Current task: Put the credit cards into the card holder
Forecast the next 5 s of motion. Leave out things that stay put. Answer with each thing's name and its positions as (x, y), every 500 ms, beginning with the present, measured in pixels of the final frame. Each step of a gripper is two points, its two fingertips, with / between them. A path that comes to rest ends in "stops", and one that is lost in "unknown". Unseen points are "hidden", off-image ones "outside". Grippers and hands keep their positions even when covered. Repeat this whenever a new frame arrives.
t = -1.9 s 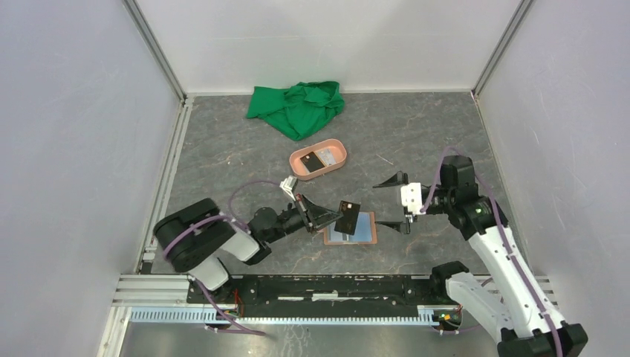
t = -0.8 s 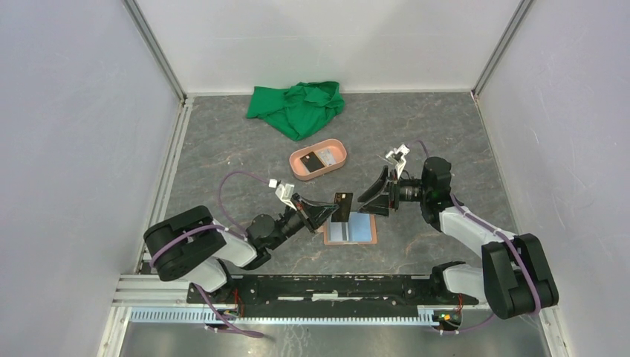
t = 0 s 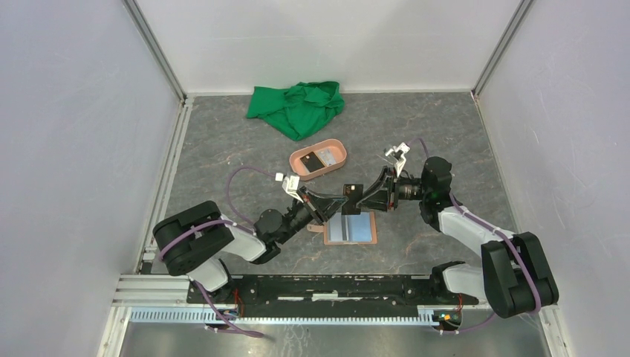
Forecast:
black credit card: (352, 199) (351, 201) (356, 211) (358, 219) (358, 222) (357, 225) stops
robot's left gripper: (347, 196)/(347, 196) (332, 199)/(339, 203) (318, 198)/(334, 202) (320, 218)/(333, 221) (321, 220)/(335, 223) (322, 223)/(334, 225) (324, 225)/(331, 226) stops
robot's right gripper: (356, 205)/(356, 201) (357, 203)/(357, 203) (363, 213)/(363, 213) (361, 221)/(361, 221) (361, 225)/(361, 225) stops

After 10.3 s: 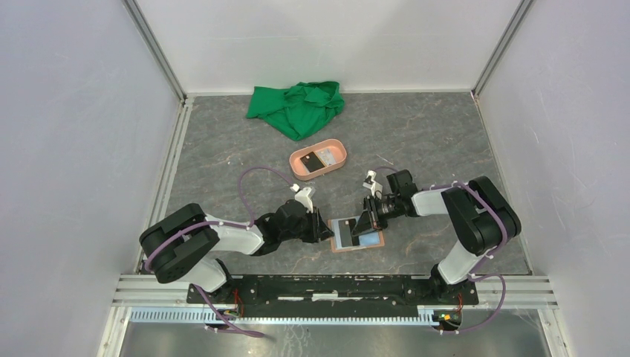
robot's right gripper: (352, 233)/(354, 233) (352, 230)/(356, 230) (351, 230)/(357, 226) (349, 235)/(356, 225) (349, 239)/(356, 223) (350, 234)/(359, 219) (352, 232)/(361, 216) (350, 235)/(356, 223) (349, 237)/(353, 226) (350, 238)/(355, 223) (359, 224)/(359, 224)

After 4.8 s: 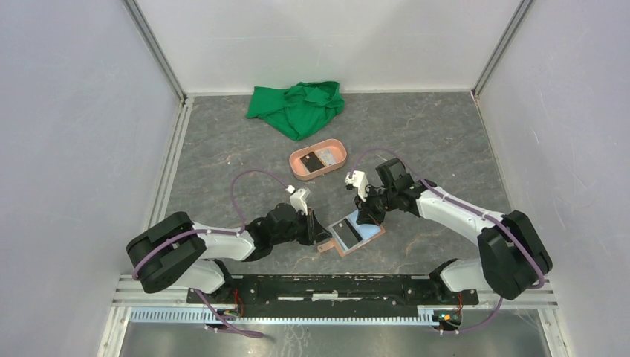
robot's left gripper: (330, 234)/(330, 234) (332, 241)/(332, 241) (335, 242)/(335, 242) (332, 237)/(333, 237) (333, 238)/(333, 238) (332, 234)/(332, 234) (299, 165)/(321, 168) (301, 158)/(318, 155) (300, 153)/(316, 146) (302, 158)/(318, 152) (302, 164)/(320, 156)
robot's right gripper: (357, 221)/(357, 221) (359, 228)/(359, 228) (354, 231)/(354, 231) (358, 220)/(358, 220) (353, 227)/(353, 227) (355, 217)/(355, 217) (356, 184)/(359, 166) (363, 189)/(367, 174) (363, 192)/(367, 178) (366, 193)/(370, 181) (367, 192)/(371, 180)

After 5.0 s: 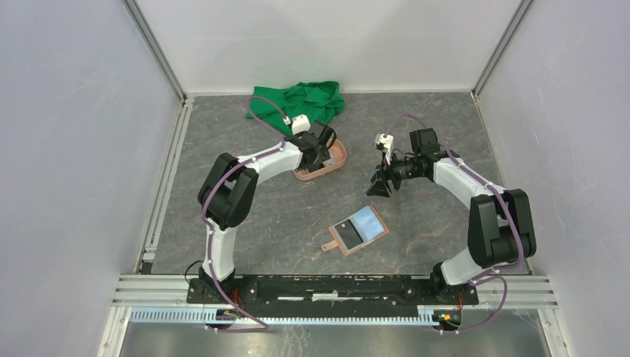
black credit card: (314, 163) (314, 162) (314, 161) (313, 158) (312, 155) (313, 157) (312, 156) (313, 151) stops
robot's left gripper: (302, 164)/(320, 157) (303, 165)/(319, 158) (305, 163)/(318, 158) (306, 156)/(319, 151) (302, 154)/(315, 148) (303, 154)/(315, 148) (304, 154)/(315, 148) (308, 147)/(318, 143) stops
robot's right gripper: (367, 192)/(371, 181) (368, 192)/(372, 181) (368, 192)/(372, 181) (368, 192)/(372, 181) (368, 192)/(372, 181) (367, 192)/(371, 181) (364, 188)/(367, 179) (328, 143)/(333, 138) (322, 149)/(327, 147) (317, 149)/(321, 147) (318, 150)/(320, 149)

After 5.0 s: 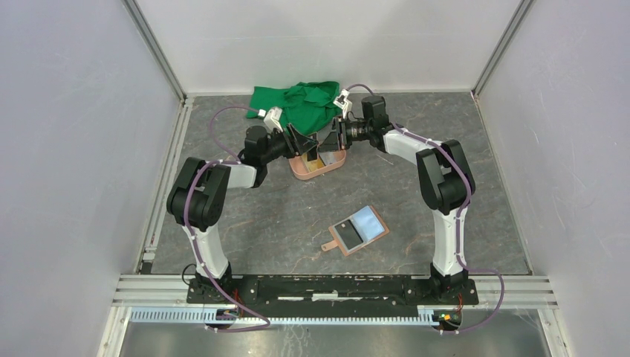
black credit card: (312, 148) (312, 149) (313, 150) (312, 150) (311, 150) (314, 156) (331, 173) (335, 177) stops
robot's left gripper: (309, 143)/(316, 142) (309, 144)/(317, 143) (309, 145)/(317, 144) (309, 145)/(316, 143) (308, 143)/(315, 141) (309, 142)/(316, 141) (326, 167)/(336, 164) (328, 174)/(340, 170) (332, 175)/(344, 172) (308, 177)/(325, 180) (310, 195)/(320, 202)
robot's right gripper: (318, 150)/(320, 149) (319, 150)/(320, 150) (321, 150)/(321, 150) (322, 153)/(323, 152) (321, 156)/(325, 154) (342, 176)/(346, 161) (345, 190)/(352, 171) (343, 187)/(349, 177) (343, 186)/(343, 186) stops

